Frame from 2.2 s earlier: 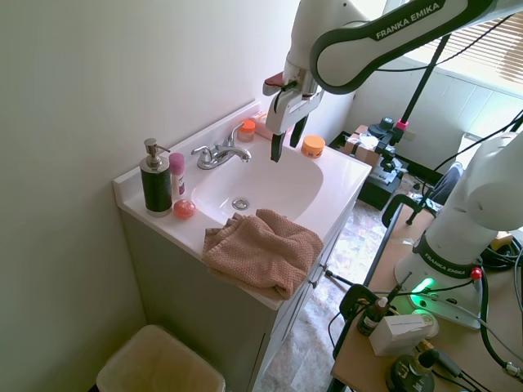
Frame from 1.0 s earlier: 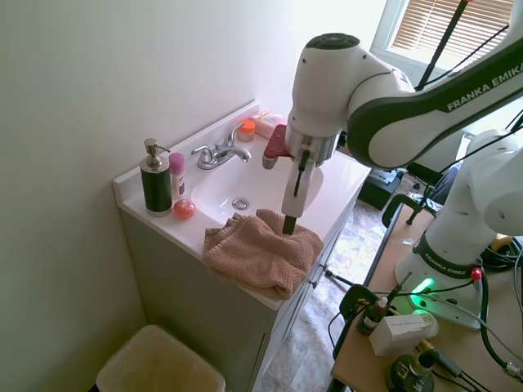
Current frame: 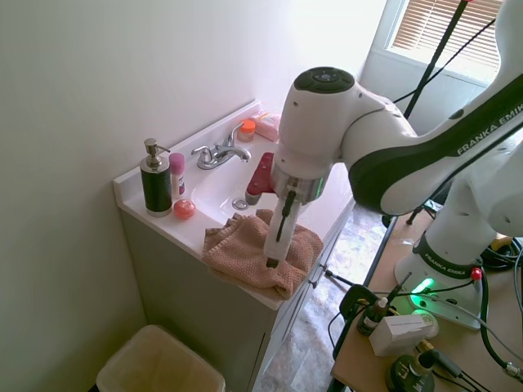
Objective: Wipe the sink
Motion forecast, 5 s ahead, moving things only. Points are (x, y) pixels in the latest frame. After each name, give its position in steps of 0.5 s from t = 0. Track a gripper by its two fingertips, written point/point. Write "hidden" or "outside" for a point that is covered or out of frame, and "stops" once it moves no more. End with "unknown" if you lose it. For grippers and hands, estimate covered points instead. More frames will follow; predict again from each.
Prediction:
pinkish-brown textured towel: (262, 252) (262, 252) (262, 252) (262, 252) (262, 253) (256, 249) (251, 235) (256, 221) (270, 215) (277, 206) (279, 195)
gripper: (287, 236)/(276, 268) (281, 225)/(270, 255) (276, 237)/(266, 267) (276, 238)/(265, 268) (272, 245)/(266, 264) (267, 249)/(265, 256) (253, 234)/(250, 240) (264, 219)/(261, 224) (276, 215)/(274, 220) (285, 205)/(283, 210) (286, 195)/(284, 200)

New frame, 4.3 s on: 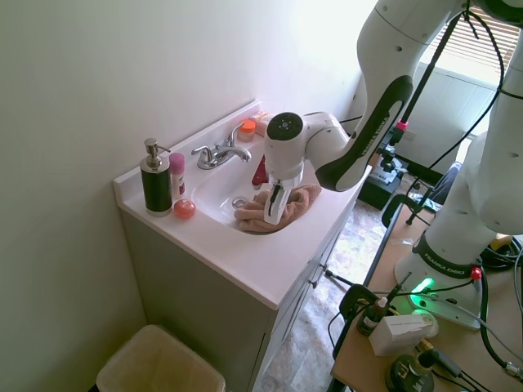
pinkish-brown textured towel: (276, 209) (279, 199) (281, 189) (271, 194) (260, 199) (256, 204) (258, 209) (259, 214) (262, 222) (267, 231) (271, 240)
gripper: (283, 208)/(281, 213) (286, 199)/(284, 204) (285, 180)/(282, 184) (275, 176)/(272, 181) (261, 188)/(259, 193) (247, 205)/(245, 211) (248, 208)/(246, 213) (260, 209)/(257, 214) (264, 215)/(261, 219) (271, 209)/(268, 213) (274, 228)/(272, 234)

